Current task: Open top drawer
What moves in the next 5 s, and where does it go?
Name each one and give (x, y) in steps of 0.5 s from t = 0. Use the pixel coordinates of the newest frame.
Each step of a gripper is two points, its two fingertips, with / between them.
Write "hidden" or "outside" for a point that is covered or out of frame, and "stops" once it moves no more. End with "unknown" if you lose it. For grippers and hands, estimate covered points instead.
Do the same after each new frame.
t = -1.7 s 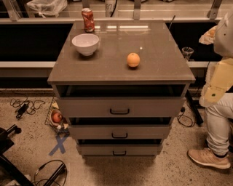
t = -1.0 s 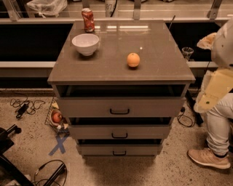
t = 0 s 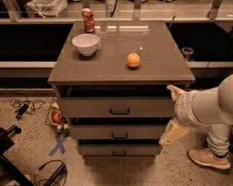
grey top drawer: (120, 102) (120, 102) (120, 102) (120, 102) (120, 102) (120, 102) (120, 102) (120, 103) (120, 106) (120, 109) (121, 110)
robot gripper with yellow fingers: (168, 87)/(162, 143) (164, 88)/(158, 140) (161, 90)/(154, 137) (158, 90)/(151, 135) (157, 90)/(150, 133) (155, 90)/(149, 130) (153, 92)/(147, 126) (151, 96)/(147, 120) (149, 102)/(149, 111) (150, 105)/(149, 115) (150, 109)/(149, 118)

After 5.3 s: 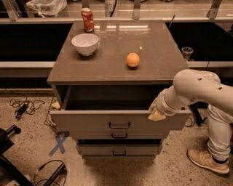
grey top drawer: (121, 110) (121, 110) (121, 110) (121, 113) (121, 114) (121, 117) (121, 119) (121, 121) stops
robot gripper with yellow fingers: (150, 109)/(149, 118) (150, 109)/(150, 118) (150, 109)/(149, 118) (151, 113)/(151, 122) (151, 116)/(151, 126) (152, 120)/(153, 130) (154, 125)/(155, 133) (155, 130)/(156, 137) (157, 135)/(158, 139) (159, 124)/(160, 128) (158, 120)/(160, 124)

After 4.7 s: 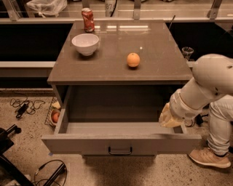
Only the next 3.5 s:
grey top drawer: (121, 122) (121, 122) (121, 122) (121, 122) (121, 122) (121, 127) (121, 130) (121, 131)
robot gripper with yellow fingers: (159, 121)/(161, 124) (157, 120)/(159, 124) (155, 120)/(157, 123) (154, 119)/(155, 122) (151, 128)/(153, 131) (149, 133)/(151, 136) (148, 139)/(149, 142) (147, 142)/(149, 146)

